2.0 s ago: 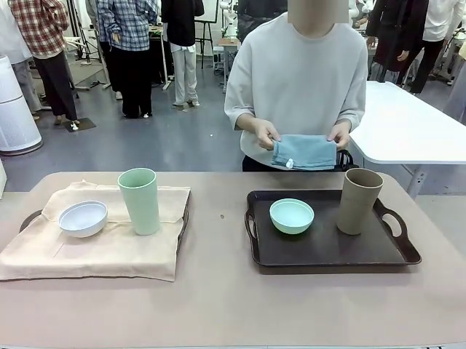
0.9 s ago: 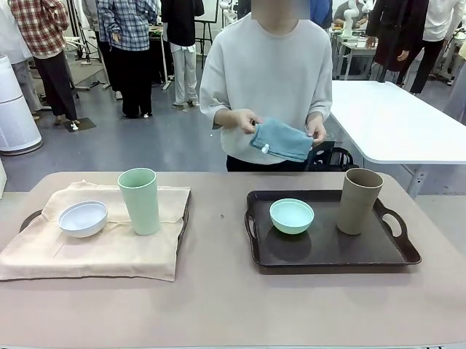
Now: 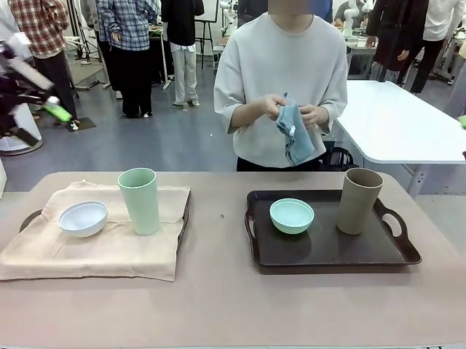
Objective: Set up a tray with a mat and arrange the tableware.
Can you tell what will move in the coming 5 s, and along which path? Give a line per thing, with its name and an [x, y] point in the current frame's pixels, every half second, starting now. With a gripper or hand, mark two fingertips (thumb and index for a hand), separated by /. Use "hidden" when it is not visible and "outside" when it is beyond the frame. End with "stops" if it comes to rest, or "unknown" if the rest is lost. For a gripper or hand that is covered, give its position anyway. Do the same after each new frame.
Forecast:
blue cloth mat: [294, 132] [291, 135] [292, 137] [291, 142] [292, 142] [295, 146] [295, 148] [287, 131] [287, 123] [289, 124] [294, 130]
hand on the left: [287, 103]/[280, 110] [293, 104]/[287, 113] [299, 104]/[296, 111] [299, 109]/[297, 115] [286, 110]/[285, 116] [259, 114]/[258, 120] [241, 111]/[241, 118] [272, 74]/[272, 81] [288, 65]/[291, 73] [295, 74]/[304, 82] [296, 86]/[301, 94]
hand on the right: [300, 109]/[301, 116] [303, 108]/[303, 116] [307, 111]/[306, 118] [307, 111]/[306, 119] [310, 112]/[311, 119] [323, 116]/[329, 122] [332, 127]/[340, 132] [308, 146]/[311, 153] [305, 127]/[304, 136] [306, 99]/[303, 107] [307, 105]/[309, 111]
robot's left gripper: [63, 122]/[36, 145] [136, 143]/[100, 154] [177, 157]/[140, 165] [178, 157]/[140, 165] [230, 155]/[194, 160] [276, 161]/[241, 162] [277, 157]/[242, 159] [279, 166]/[244, 163] [280, 180]/[247, 174] [284, 191]/[251, 183] [290, 195]/[258, 186]
robot's right gripper: [465, 158]/[460, 126] [442, 165]/[444, 156] [440, 163]/[447, 154] [439, 163]/[446, 154] [426, 155]/[435, 169] [412, 170]/[426, 193] [413, 171]/[428, 193] [404, 183]/[418, 204] [389, 191]/[401, 212] [369, 195]/[379, 216] [369, 194]/[379, 215]

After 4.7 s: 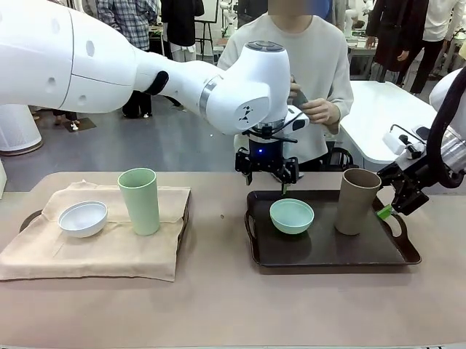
blue cloth mat: [289, 127] [297, 133] [304, 139] [306, 142] [305, 142] [304, 143] [303, 143] [303, 128] [307, 120] [303, 124] [300, 126]
mint green bowl: [292, 216] [292, 216] [292, 216] [292, 216] [292, 216] [292, 216] [292, 216] [290, 215] [290, 207] [301, 174] [308, 151]
tall brown cup: [356, 201] [356, 201] [356, 201] [355, 201] [348, 202] [345, 202] [345, 202] [345, 202] [354, 189] [391, 153] [418, 129]
hand on the left: [293, 78]/[300, 87] [298, 92]/[302, 99] [305, 104]/[303, 110] [312, 107]/[305, 113] [309, 108]/[303, 113] [307, 108]/[301, 113] [305, 107]/[301, 113] [306, 81]/[303, 88] [309, 68]/[307, 75] [280, 75]/[278, 81] [249, 76]/[248, 83]
hand on the right: [304, 105]/[303, 111] [309, 105]/[313, 112] [313, 106]/[320, 113] [314, 108]/[317, 115] [315, 108]/[315, 115] [312, 107]/[313, 114] [308, 108]/[308, 113] [314, 85]/[314, 90] [318, 71]/[319, 77] [343, 73]/[340, 80] [364, 70]/[357, 77]
robot's left gripper: [283, 191]/[251, 183] [295, 198]/[263, 189] [295, 200]/[264, 191] [291, 204]/[261, 196] [290, 207]/[260, 200] [279, 211]/[262, 207] [272, 216]/[263, 214] [270, 212]/[268, 212] [269, 207]/[268, 207] [281, 161]/[280, 161] [284, 150]/[282, 150]
robot's right gripper: [370, 194]/[380, 216] [364, 195]/[374, 215] [359, 196]/[372, 216] [348, 198]/[362, 218] [337, 202]/[352, 222] [336, 209]/[345, 221] [335, 209]/[343, 221] [336, 212]/[341, 219] [339, 197]/[351, 215] [386, 144]/[402, 168] [394, 135]/[411, 160]

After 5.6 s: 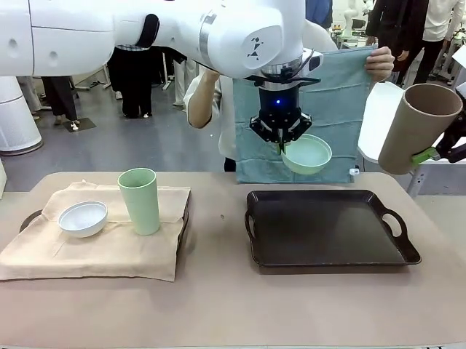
blue cloth mat: [299, 118] [307, 135] [319, 172] [325, 210] [331, 246] [331, 243] stops
mint green bowl: [307, 154] [307, 154] [307, 154] [307, 154] [307, 154] [307, 154] [307, 154] [307, 154] [304, 172] [301, 189] [301, 195]
tall brown cup: [419, 128] [419, 128] [419, 128] [419, 128] [419, 128] [419, 128] [419, 128] [418, 129] [394, 152] [374, 169] [371, 174]
hand on the left: [224, 61]/[225, 68] [233, 96]/[234, 104] [249, 162]/[250, 171] [256, 221]/[259, 230] [257, 237]/[249, 262] [237, 197]/[237, 206] [239, 181]/[237, 187] [241, 173]/[236, 178] [241, 172]/[236, 178] [241, 173]/[237, 179] [237, 173]/[233, 179]
hand on the right: [372, 52]/[366, 60] [384, 87]/[380, 97] [404, 157]/[402, 169] [426, 218]/[427, 228] [410, 236]/[425, 253] [391, 196]/[400, 206] [370, 171]/[371, 178] [341, 168]/[343, 173] [335, 171]/[338, 177] [339, 171]/[341, 177] [332, 172]/[336, 177]
robot's left gripper: [283, 152]/[281, 152] [283, 152]/[281, 152] [283, 152]/[281, 152] [283, 152]/[281, 152] [283, 152]/[281, 152] [283, 152]/[281, 152] [283, 152]/[281, 152] [283, 152]/[281, 152] [281, 168]/[279, 168] [279, 192]/[278, 192] [279, 193]/[278, 193]
robot's right gripper: [395, 135]/[411, 160] [395, 135]/[411, 160] [395, 135]/[411, 160] [395, 135]/[411, 160] [395, 135]/[411, 160] [395, 135]/[411, 160] [395, 135]/[411, 160] [395, 135]/[411, 160] [376, 161]/[391, 182] [356, 177]/[370, 194] [357, 179]/[370, 196]

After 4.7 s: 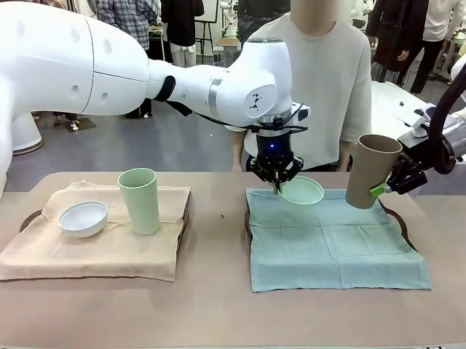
mint green bowl: [301, 193] [302, 198] [303, 204] [303, 209] [302, 212] stops
tall brown cup: [372, 171] [368, 180] [362, 193] [361, 199] stops
hand on the left: [242, 173]/[237, 179] [232, 173]/[227, 179] [222, 173]/[218, 179] stops
hand on the right: [339, 172]/[341, 177] [324, 172]/[328, 178] [311, 172]/[314, 178] [307, 172]/[310, 178] stops
robot's left gripper: [279, 192]/[278, 192] [280, 197]/[279, 197] [283, 202]/[282, 202] [284, 208]/[282, 208] [292, 210]/[269, 210] [291, 212]/[270, 211] [296, 197]/[269, 196] [282, 171]/[254, 166] [262, 144]/[232, 138] [239, 129]/[206, 123] [245, 135]/[213, 129]
robot's right gripper: [358, 177]/[371, 193] [354, 186]/[368, 203] [349, 197]/[362, 215] [348, 204]/[361, 222] [348, 202]/[363, 223] [355, 202]/[369, 222] [391, 192]/[400, 208] [424, 173]/[420, 185] [419, 149]/[398, 158] [417, 131]/[385, 141] [424, 131]/[392, 142]

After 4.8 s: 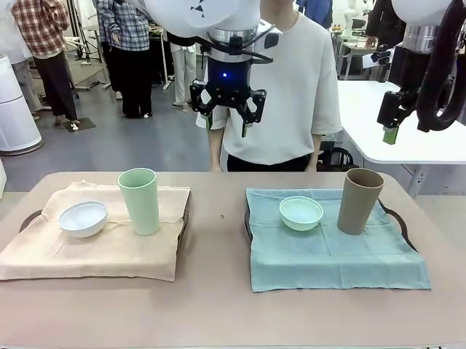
robot's left gripper: [243, 134]/[211, 127] [245, 133]/[213, 127] [245, 133]/[212, 127] [178, 128]/[146, 127] [82, 141]/[49, 142] [62, 146]/[31, 149] [53, 145]/[26, 154] outside outside outside outside
robot's right gripper: [422, 131]/[390, 142] [424, 131]/[391, 142] [424, 132]/[392, 143] [449, 146]/[415, 151] outside/[440, 155] outside/[446, 156] outside/[463, 146] outside outside outside outside

